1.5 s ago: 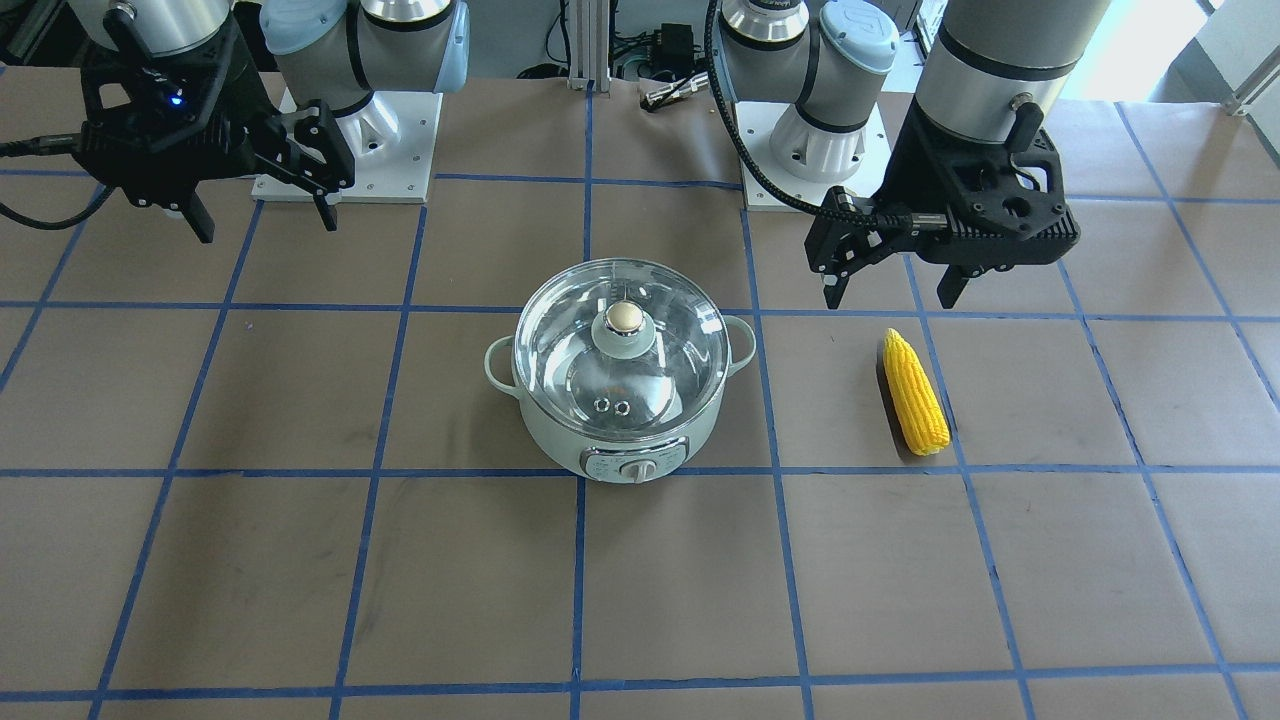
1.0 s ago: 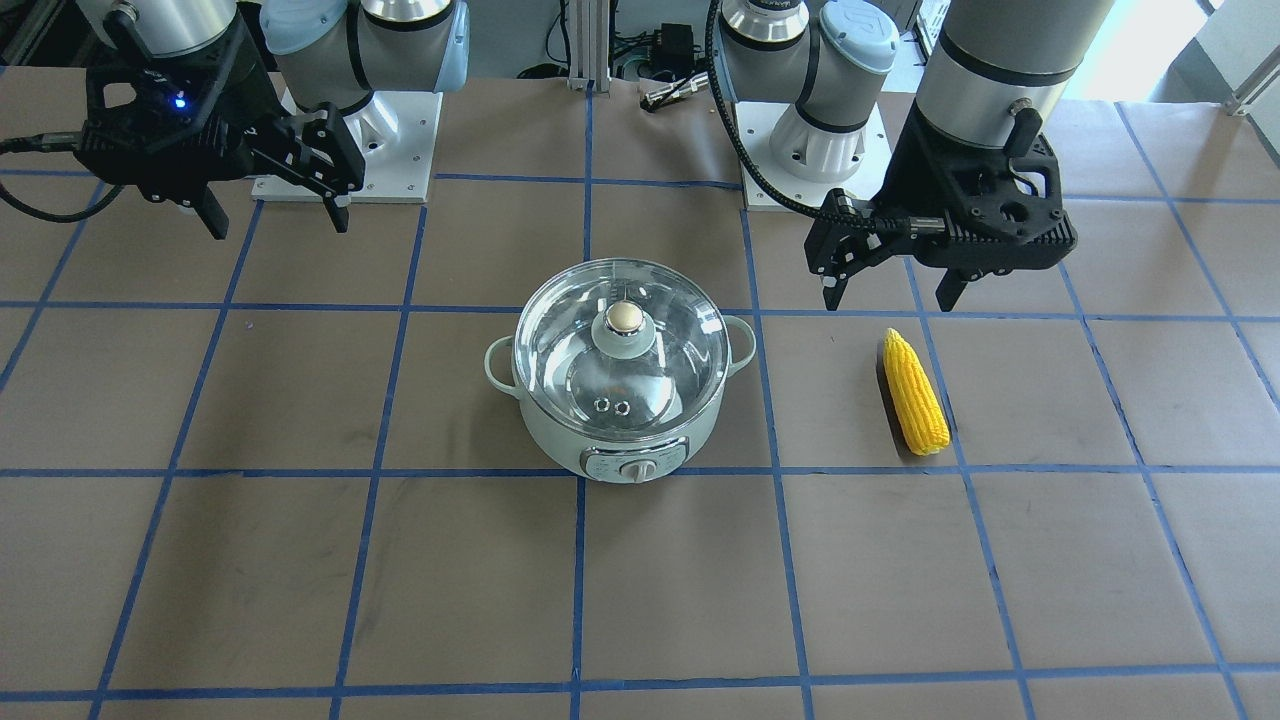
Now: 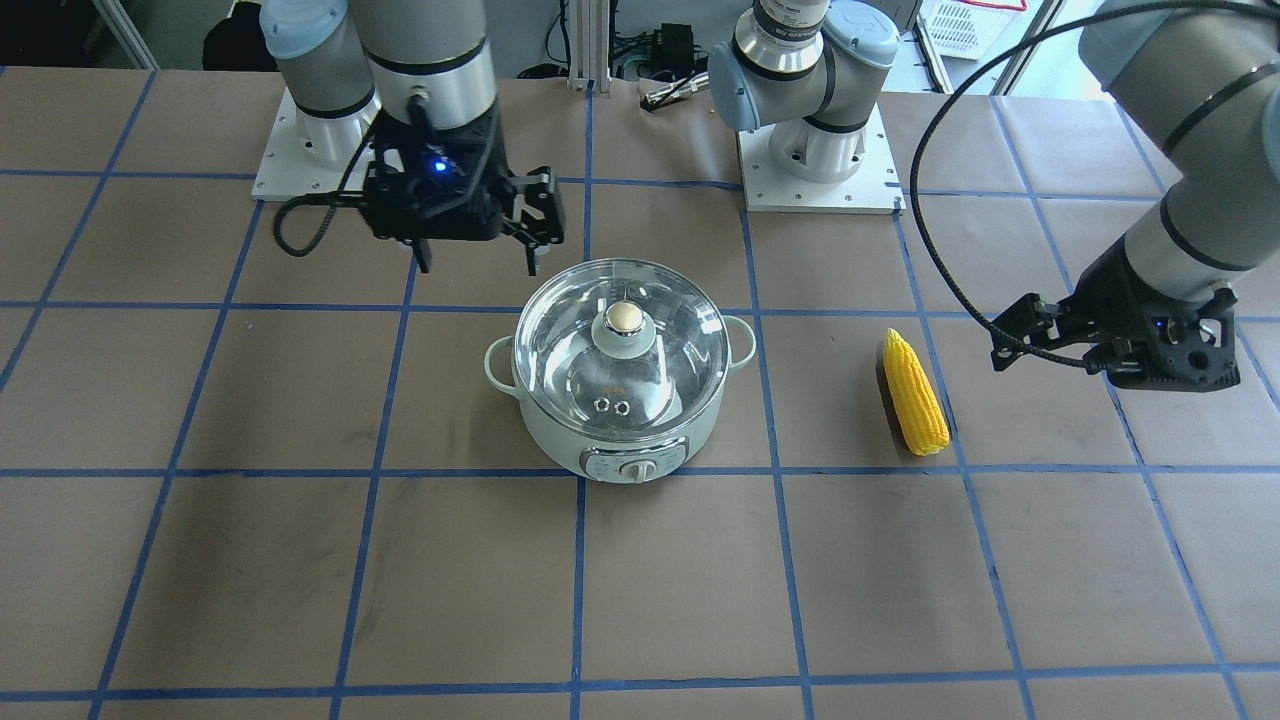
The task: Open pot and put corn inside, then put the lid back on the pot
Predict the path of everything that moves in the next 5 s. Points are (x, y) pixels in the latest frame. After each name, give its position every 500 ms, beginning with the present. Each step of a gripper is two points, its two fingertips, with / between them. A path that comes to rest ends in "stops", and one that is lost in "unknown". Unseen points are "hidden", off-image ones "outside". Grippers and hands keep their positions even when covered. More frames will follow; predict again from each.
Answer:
glass pot lid: (622, 346) (622, 346) (622, 346) (622, 346) (595, 346) (515, 346) (435, 346) (352, 344) (266, 340) stops
yellow corn cob: (914, 392) (914, 392) (914, 392) (914, 392) (915, 387) (916, 374) (918, 361) (844, 352) (732, 346) (676, 340) (635, 342)
robot's left gripper: (1082, 365)/(997, 363) (1021, 388)/(955, 399) (972, 407)/(917, 425) (956, 412)/(903, 431) (948, 412)/(896, 432) (936, 415)/(902, 428) (941, 388)/(914, 400) (915, 383)/(890, 390) (751, 363)/(721, 366) (644, 348)/(615, 351) (652, 362)/(625, 364)
robot's right gripper: (523, 277)/(424, 271) (650, 321)/(563, 317) (660, 338)/(578, 330) (656, 342)/(587, 336) (653, 337)/(607, 334) (653, 330)/(608, 330) (518, 322)/(465, 325) (305, 305)/(247, 311) (275, 307)/(218, 315) stops

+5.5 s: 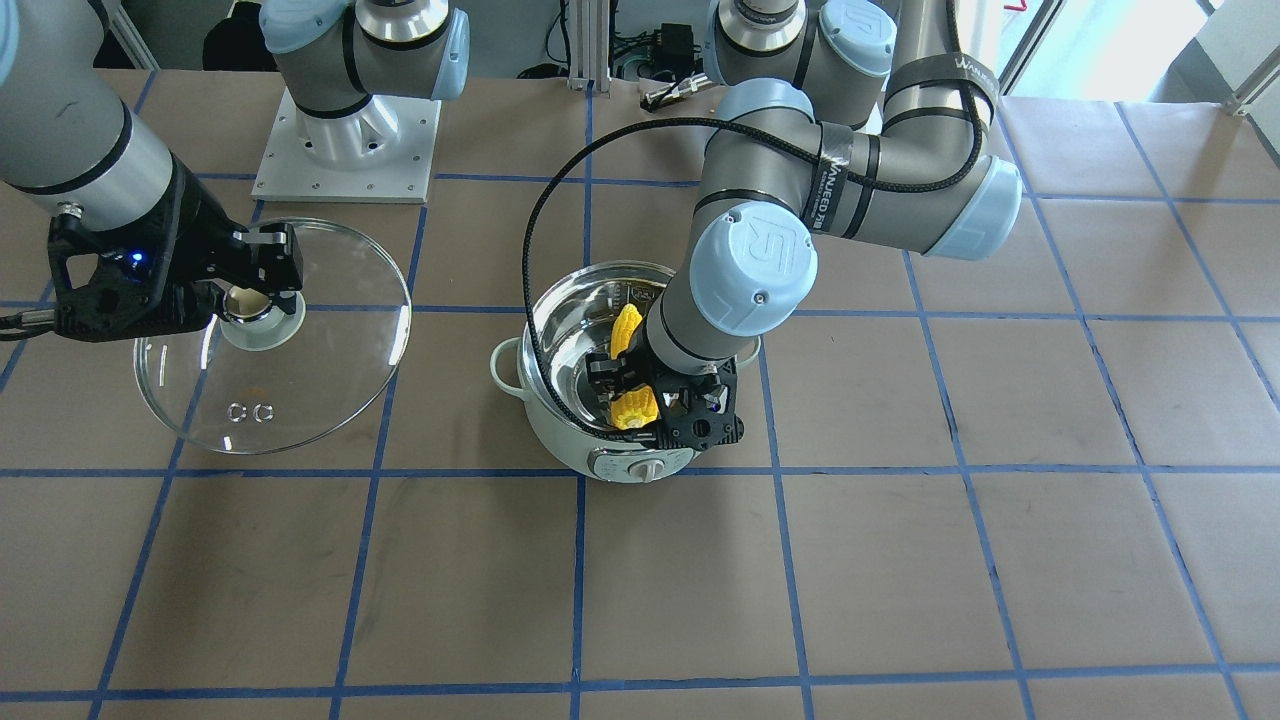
glass pot lid: (272, 336) (277, 334) (314, 330) (428, 321) (502, 327) (567, 336) (632, 345) stops
robot's left gripper: (648, 391)/(620, 393) (676, 375)/(608, 382) (759, 342)/(678, 356) (920, 347)/(824, 356) (975, 340)/(869, 336) (1008, 345)/(896, 344) (999, 336)/(888, 334) (990, 336)/(881, 333) (980, 339)/(873, 337) stops
robot's right gripper: (285, 306)/(230, 311) (289, 305)/(234, 309) (302, 300)/(247, 303) (431, 293)/(378, 292) (630, 306)/(581, 309) (677, 323)/(632, 326) (666, 326)/(622, 329) (657, 328)/(614, 332) (651, 331)/(608, 334) stops

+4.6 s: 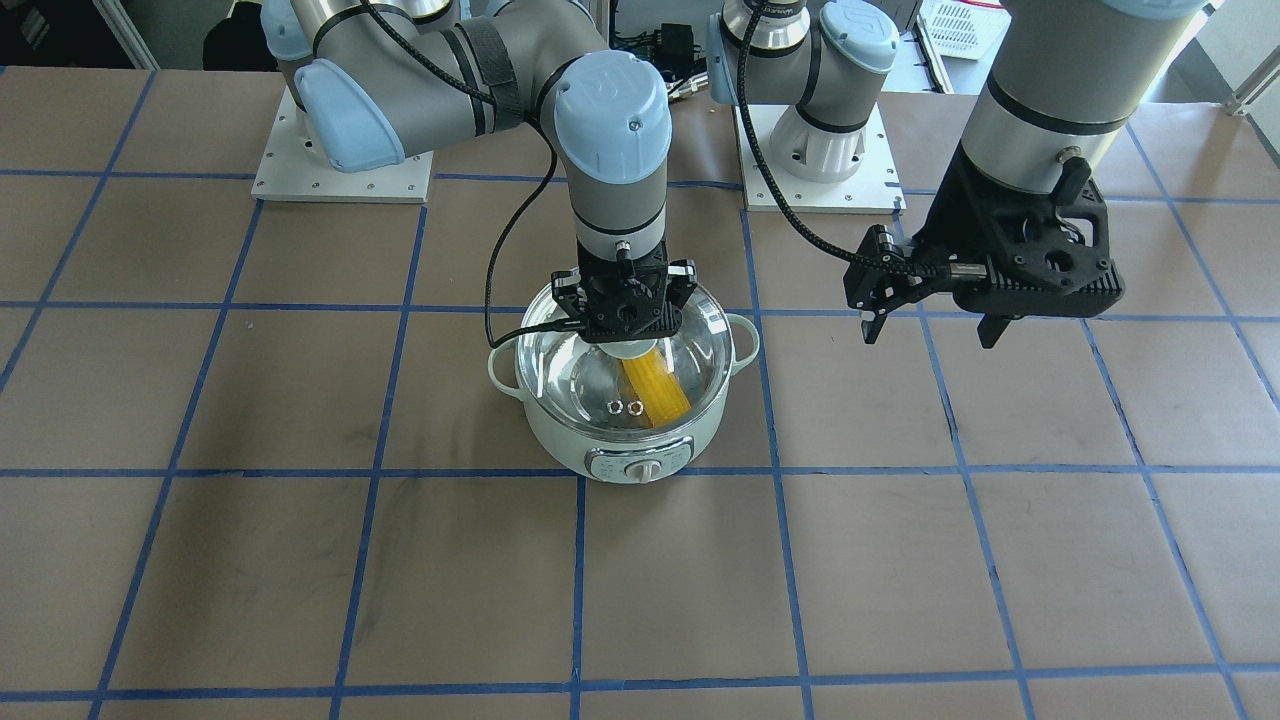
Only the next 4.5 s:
robot's right gripper: (646, 335)/(603, 338) (645, 337)/(602, 340) (658, 338)/(600, 343) (599, 326)/(508, 343) (419, 197)/(313, 218) (393, 172)/(286, 196) (347, 192)/(237, 212) (330, 202)/(217, 219) (344, 202)/(230, 214) (351, 203)/(238, 213)

